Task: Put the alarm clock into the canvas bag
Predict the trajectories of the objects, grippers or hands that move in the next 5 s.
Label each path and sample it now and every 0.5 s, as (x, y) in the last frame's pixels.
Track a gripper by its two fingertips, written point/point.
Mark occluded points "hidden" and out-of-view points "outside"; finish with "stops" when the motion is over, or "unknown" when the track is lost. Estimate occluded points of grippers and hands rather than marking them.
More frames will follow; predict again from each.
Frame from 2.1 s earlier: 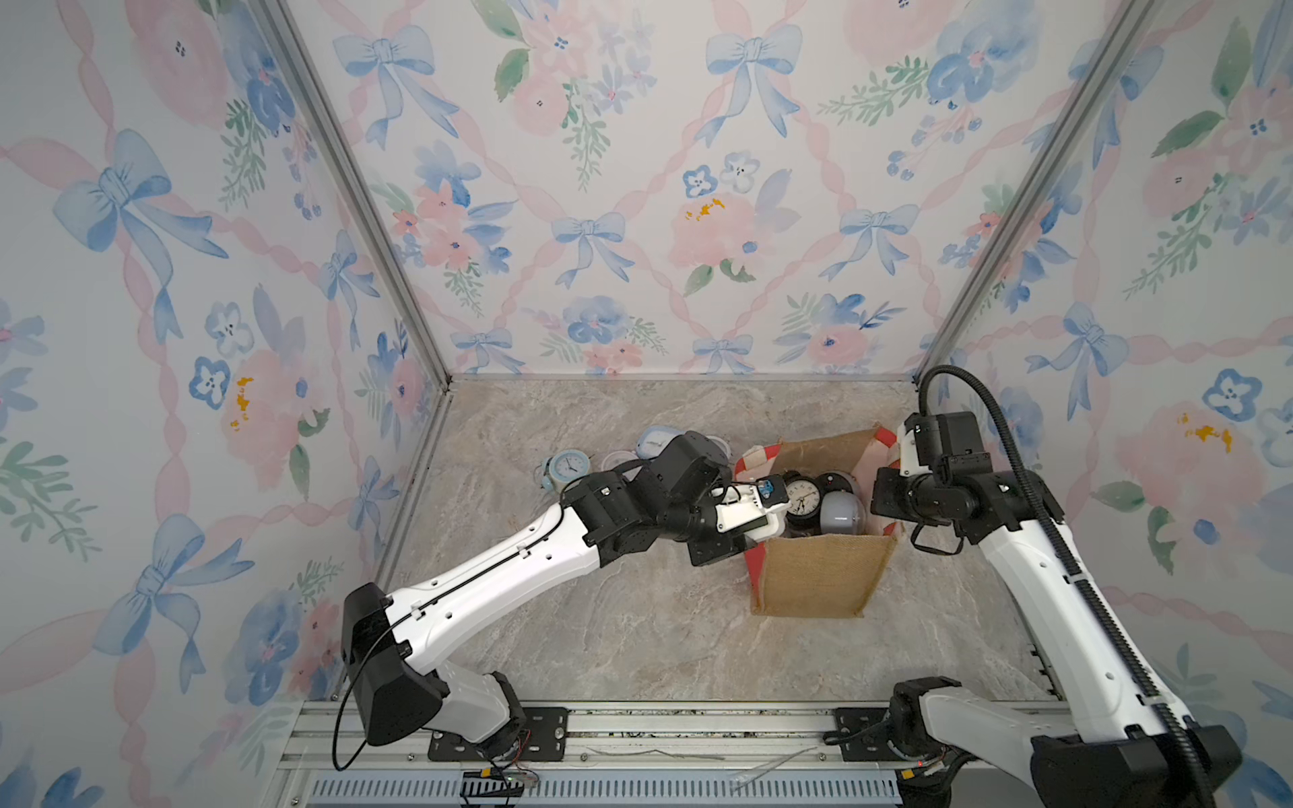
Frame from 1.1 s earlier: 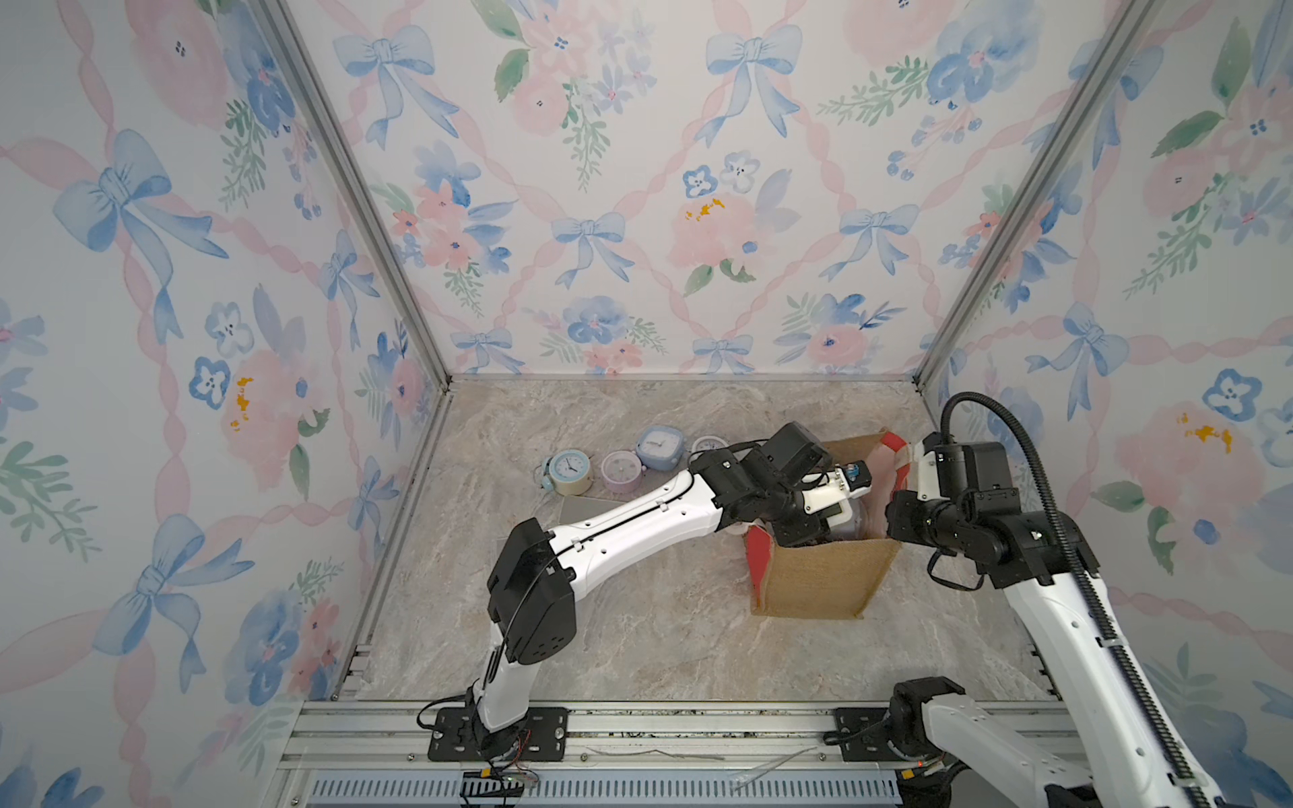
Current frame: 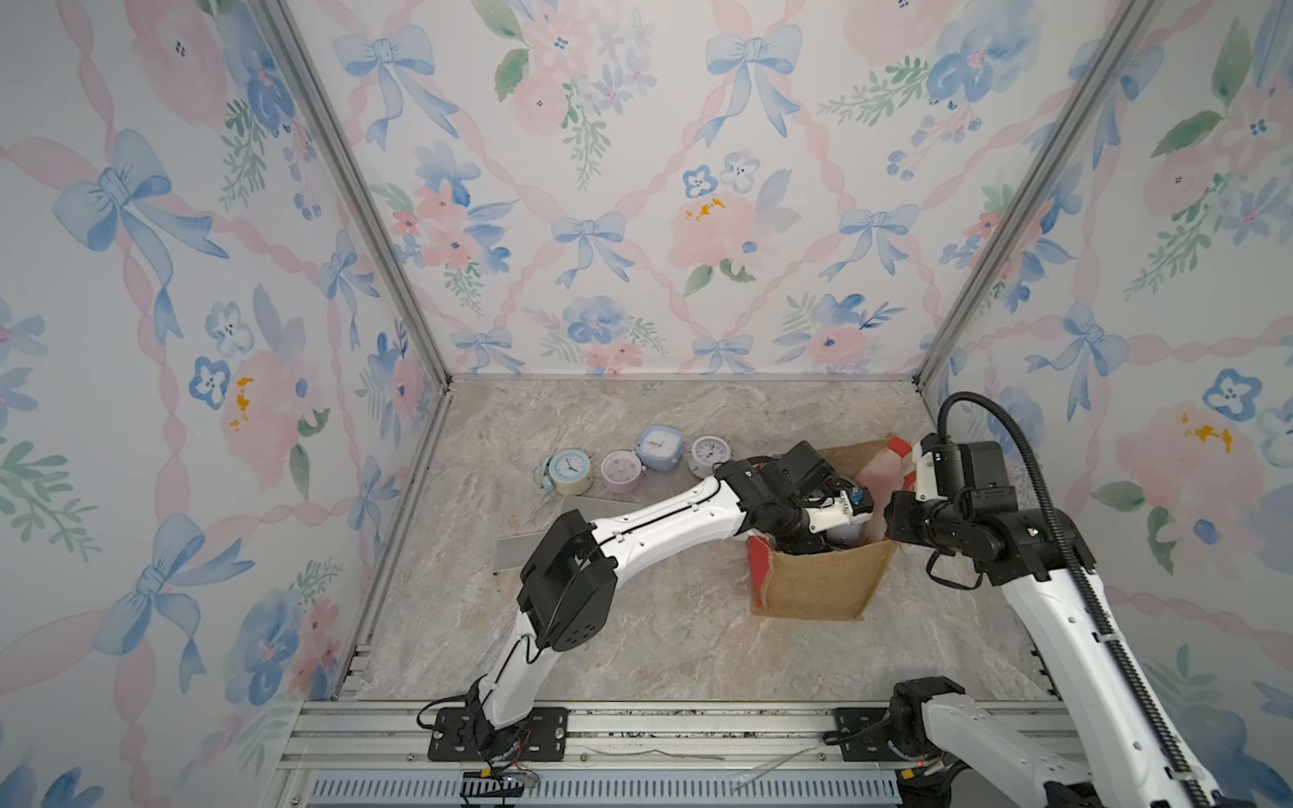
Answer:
robot's left gripper: (817, 531)/(829, 567) (821, 521)/(833, 559) (815, 484)/(834, 524) (754, 425)/(785, 455) (648, 416)/(692, 431) (604, 441)/(648, 444) (600, 465)/(645, 470) stops

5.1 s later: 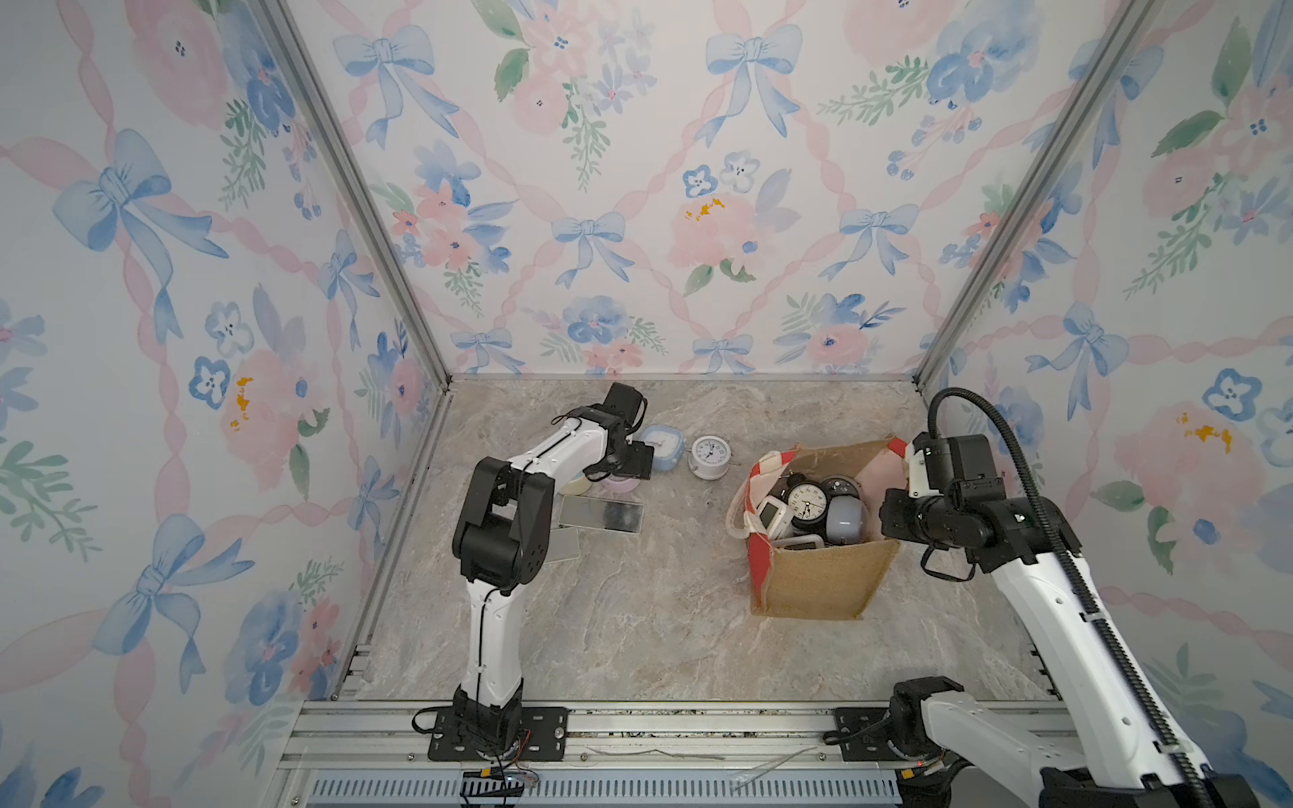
pink round alarm clock: (622, 471) (659, 441) (710, 419) hidden hidden hidden hidden (811, 519) stops
robot's left gripper: (605, 468)/(645, 471) (619, 429)/(662, 434) (687, 406)/(733, 420) (767, 425)/(814, 448) (806, 464)/(851, 491) (804, 483)/(846, 508) (806, 479)/(848, 504) (807, 479)/(853, 507) (813, 450)/(864, 479) (767, 418)/(819, 443) (654, 409)/(706, 421)

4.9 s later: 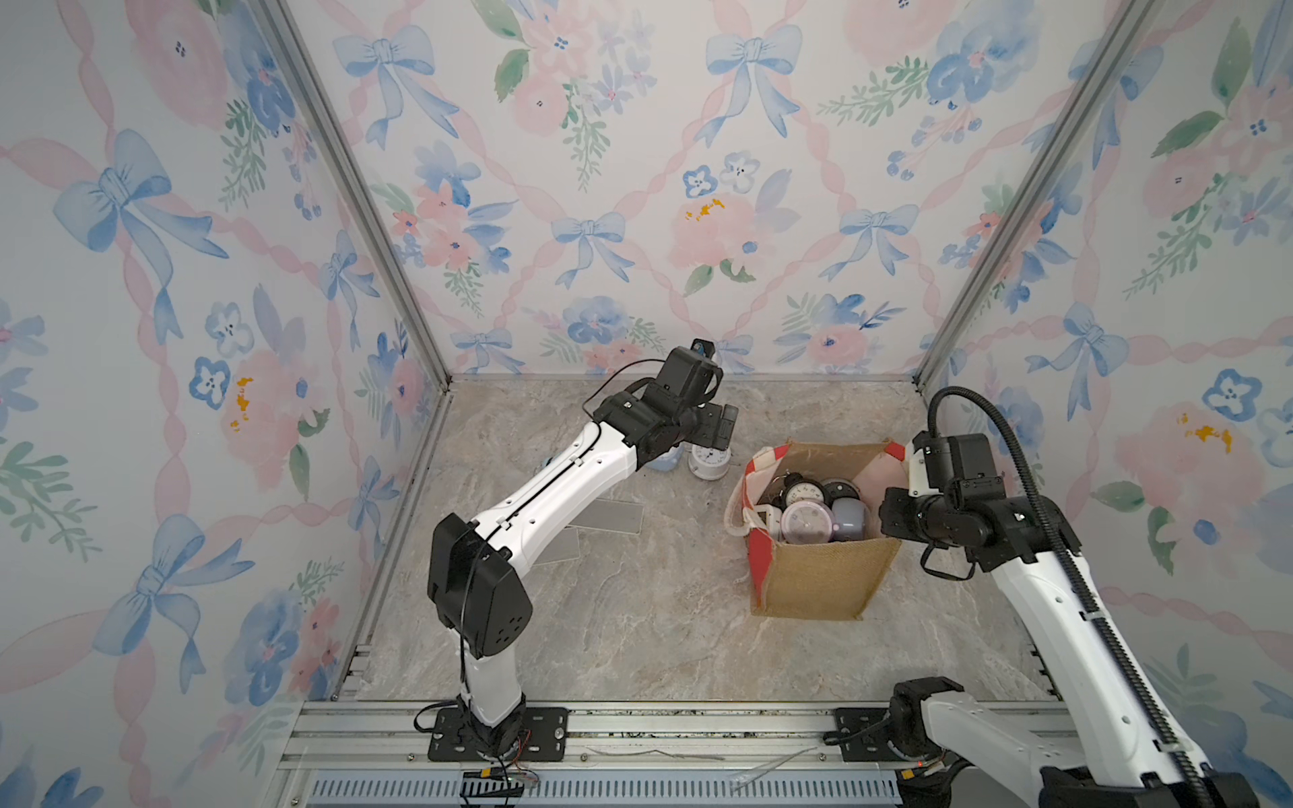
cream and blue round alarm clock: (568, 473) (568, 473) (568, 473) (568, 473) (568, 473) (568, 473) (579, 457) (602, 444) (674, 441) (746, 438) (812, 441)
robot's left gripper: (676, 407)/(728, 421) (578, 426)/(629, 429) (538, 446)/(587, 442) (548, 467)/(593, 463) (550, 471)/(592, 468) (552, 470)/(590, 467) (554, 467)/(590, 465) (580, 446)/(618, 446) (636, 420)/(676, 426) (703, 407)/(746, 420) (796, 433)/(839, 455)

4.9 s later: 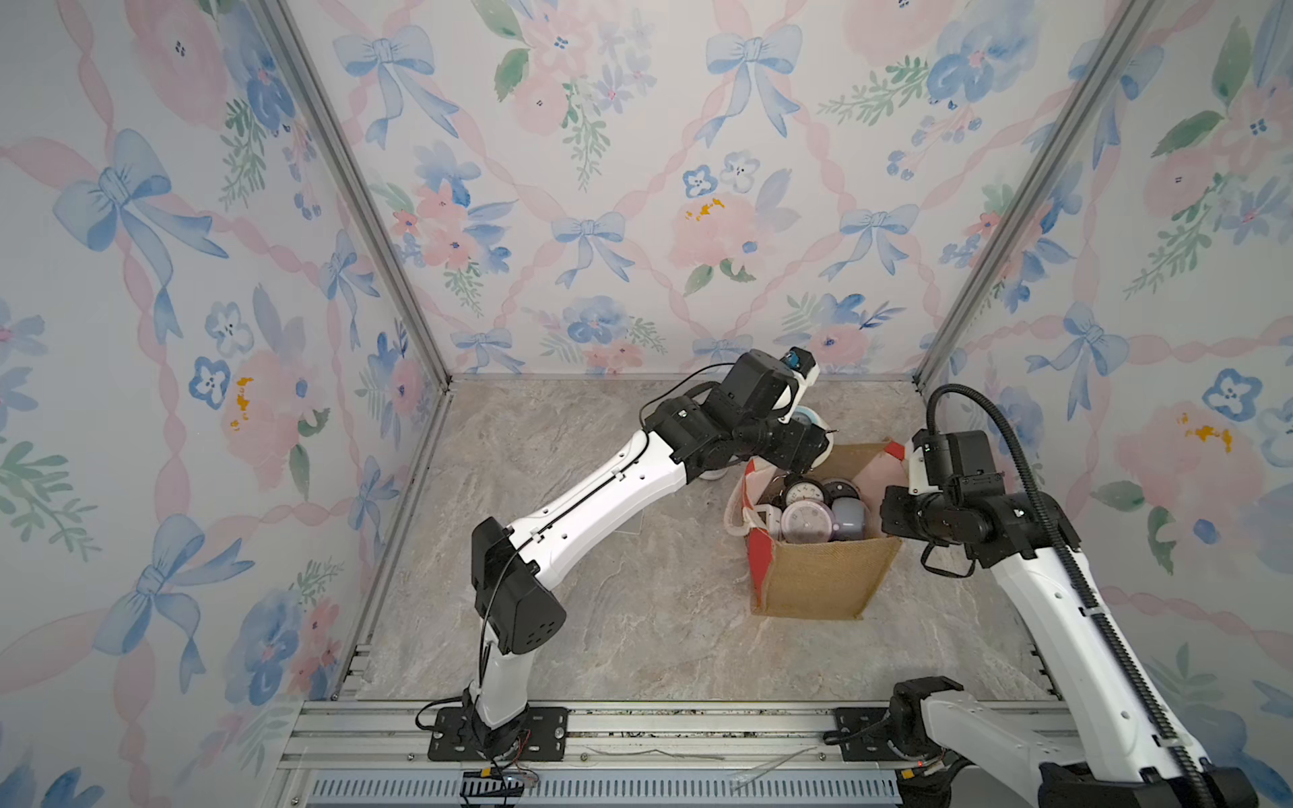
cream and blue round alarm clock: (804, 436) (845, 460) (857, 474) (867, 487) (851, 485) stops
robot's left gripper: (782, 423)/(825, 445) (825, 451)/(867, 474) (839, 464)/(881, 489) (847, 472)/(891, 501) (829, 475)/(870, 499) (829, 482)/(869, 504) (826, 471)/(865, 493) (823, 470)/(871, 498) (824, 444)/(875, 474) (742, 414)/(794, 438) (631, 429)/(681, 443)

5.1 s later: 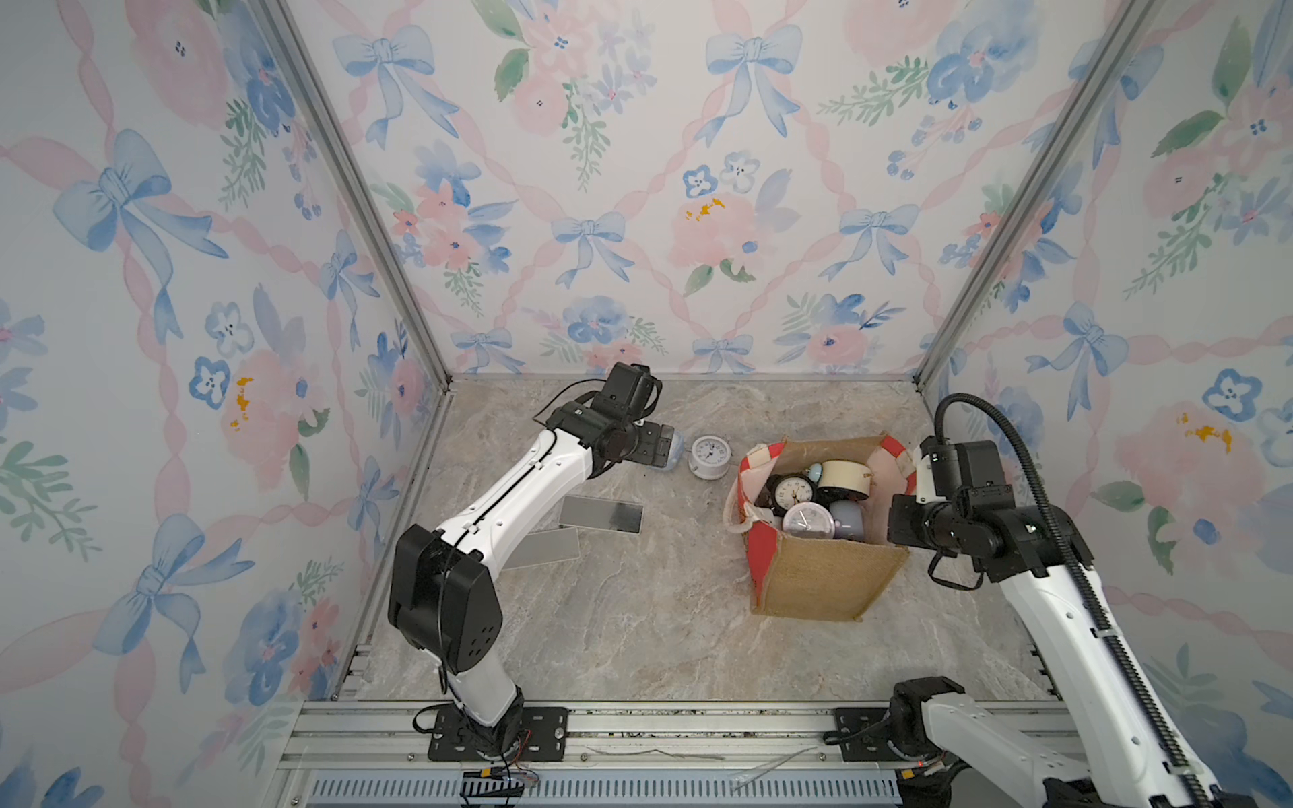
long mirror-faced digital clock: (535, 549) (535, 549) (535, 549) (543, 564) (551, 579) (558, 590) (560, 594) (562, 598) (563, 591) (565, 578) (567, 566)
robot's left gripper: (613, 436)/(663, 446) (548, 492)/(597, 493) (522, 527)/(570, 519) (523, 547)/(569, 535) (542, 559)/(589, 546) (561, 570)/(610, 563) (558, 572)/(606, 551) (543, 623)/(585, 585) (539, 611)/(576, 570) (543, 590)/(582, 554) (550, 574)/(582, 549)

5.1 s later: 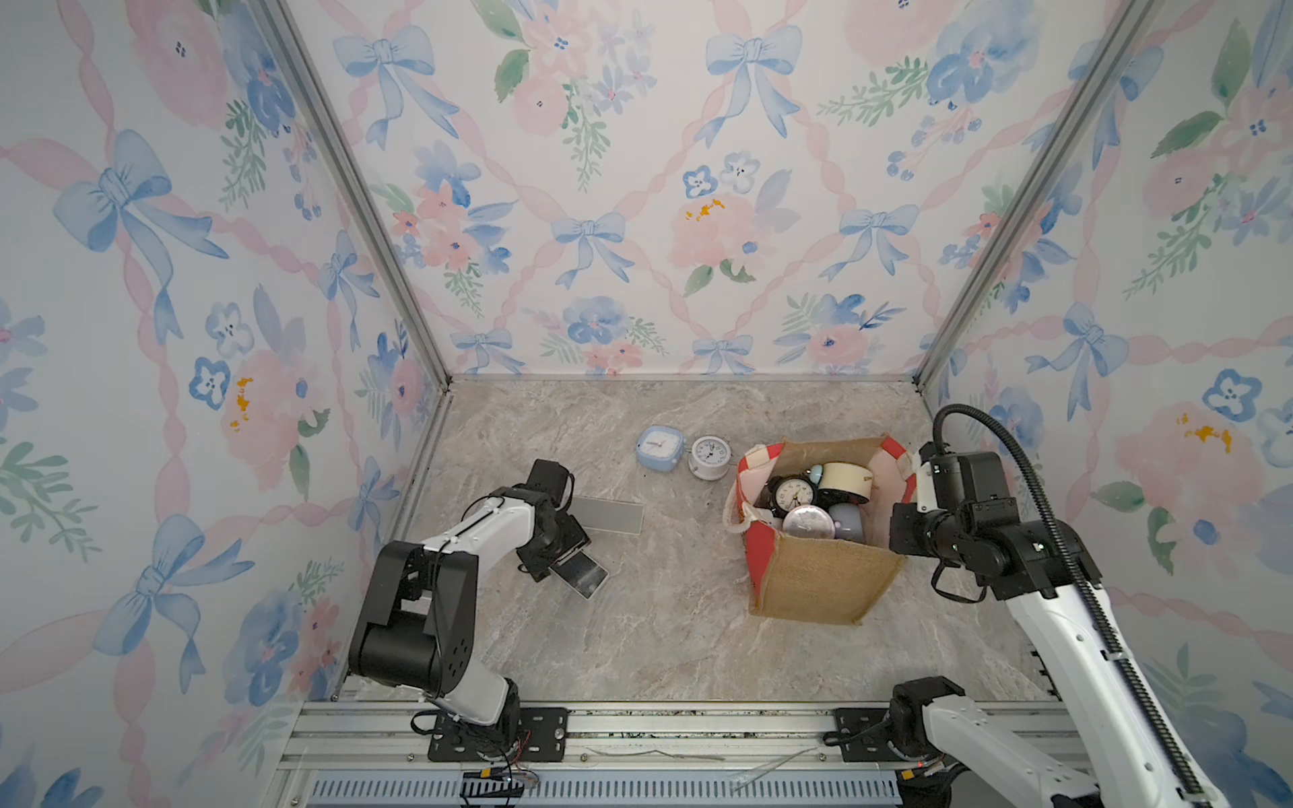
long mirror-faced digital clock: (568, 564) (589, 524) (610, 484) (659, 451) (750, 442) (799, 458) (793, 477) (786, 495) (782, 505) stops
robot's left gripper: (551, 572)/(581, 549) (553, 565)/(578, 548) (570, 505)/(597, 492) (640, 441)/(669, 436) (746, 427)/(778, 429) (806, 457)/(838, 464) (798, 492)/(830, 501) (779, 510)/(811, 518) (777, 508)/(819, 519) (781, 485)/(825, 494) (708, 426)/(752, 427)

